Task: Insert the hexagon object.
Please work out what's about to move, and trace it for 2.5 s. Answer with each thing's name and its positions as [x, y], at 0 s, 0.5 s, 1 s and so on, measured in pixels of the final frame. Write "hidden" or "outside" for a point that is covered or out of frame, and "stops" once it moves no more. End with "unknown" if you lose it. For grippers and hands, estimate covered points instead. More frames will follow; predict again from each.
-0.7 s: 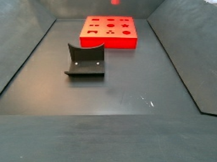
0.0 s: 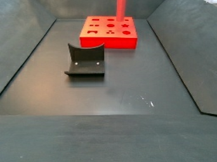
red hexagonal peg: [121, 9] [123, 11] [126, 13] [128, 15] [130, 16] [130, 16]

